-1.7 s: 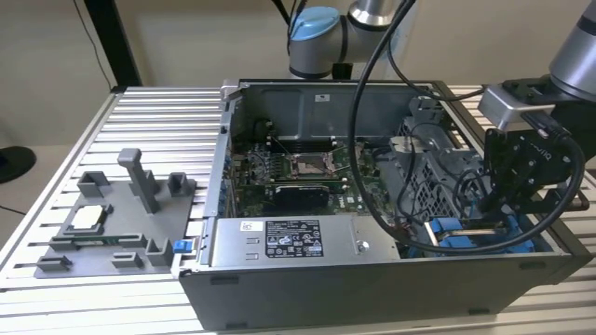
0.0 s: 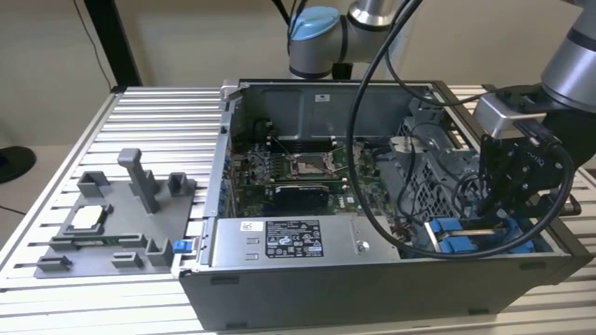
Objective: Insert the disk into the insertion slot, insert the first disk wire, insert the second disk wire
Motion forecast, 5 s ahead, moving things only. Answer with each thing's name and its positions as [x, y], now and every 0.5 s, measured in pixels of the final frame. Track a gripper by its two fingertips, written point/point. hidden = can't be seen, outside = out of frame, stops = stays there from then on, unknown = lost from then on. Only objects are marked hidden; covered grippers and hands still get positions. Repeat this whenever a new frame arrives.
gripper: [486, 219]/[486, 219] [486, 219]/[486, 219] [486, 219]/[486, 219] [486, 219]/[486, 219] [486, 219]/[486, 219] [489, 216]/[489, 216] [492, 210]/[492, 210] [496, 205]/[496, 205] [500, 199]/[500, 199] [504, 192]/[504, 192] [504, 192]/[504, 192]

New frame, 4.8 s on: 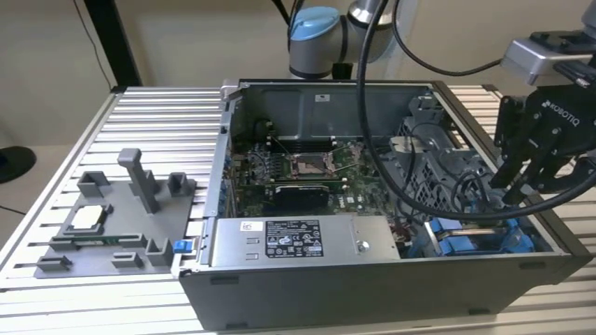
gripper: [504, 192]/[504, 192] [504, 192]/[504, 192] [506, 192]/[506, 192] [507, 192]/[507, 192] [509, 192]/[509, 192] [512, 192]/[512, 192] [513, 192]/[513, 192] [498, 160]/[546, 213] [499, 161]/[547, 213] [500, 162]/[550, 214] [503, 163]/[554, 215]

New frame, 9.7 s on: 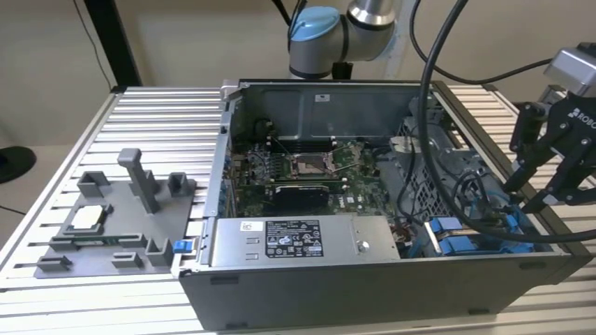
gripper: [502, 167]/[553, 220] [502, 167]/[552, 220] [502, 167]/[552, 220] [502, 166]/[551, 220] [501, 166]/[550, 219] [507, 178]/[537, 211] [517, 197]/[517, 197] [517, 197]/[517, 197] [517, 197]/[517, 197] [517, 195]/[517, 195] [517, 191]/[517, 191]

